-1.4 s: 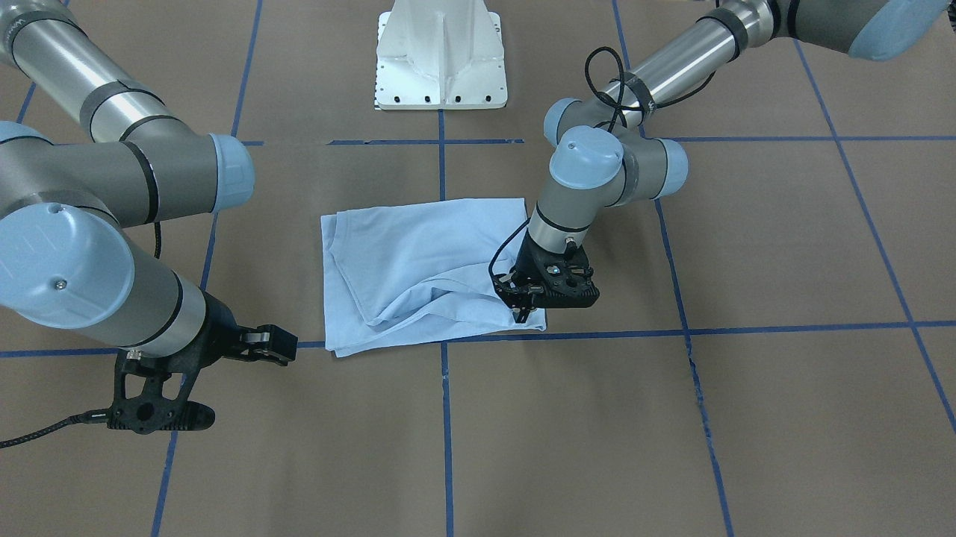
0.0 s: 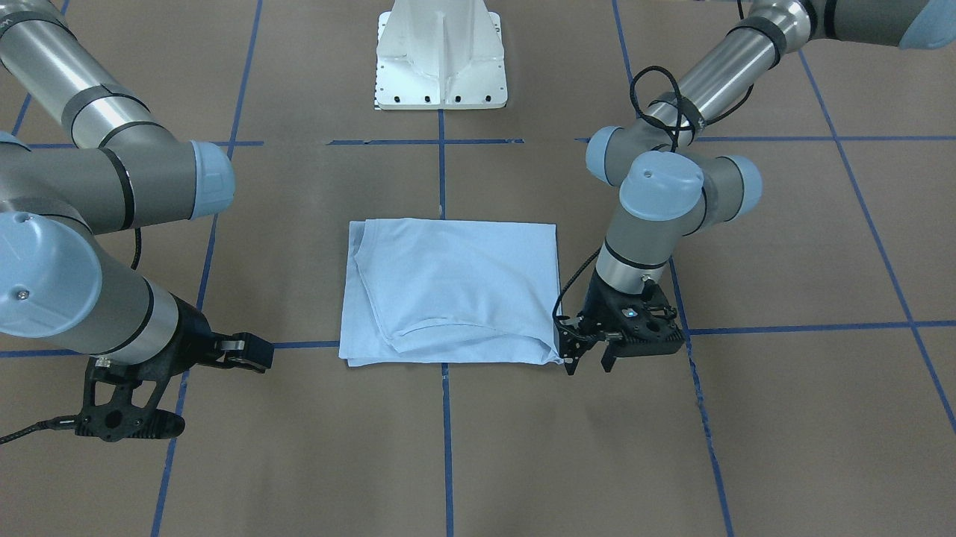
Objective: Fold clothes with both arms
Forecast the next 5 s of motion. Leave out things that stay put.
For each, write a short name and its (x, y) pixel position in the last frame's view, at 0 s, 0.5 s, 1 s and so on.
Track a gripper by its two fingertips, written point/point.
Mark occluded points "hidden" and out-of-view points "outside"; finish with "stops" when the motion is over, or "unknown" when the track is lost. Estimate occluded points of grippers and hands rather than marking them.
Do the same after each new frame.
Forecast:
robot's left gripper: (602, 369)/(573, 371) (758, 392)/(696, 389) outside/(876, 329) outside outside outside outside outside outside stops
robot's right gripper: (261, 365)/(192, 363) (150, 394)/(74, 395) outside outside outside outside outside outside outside stops

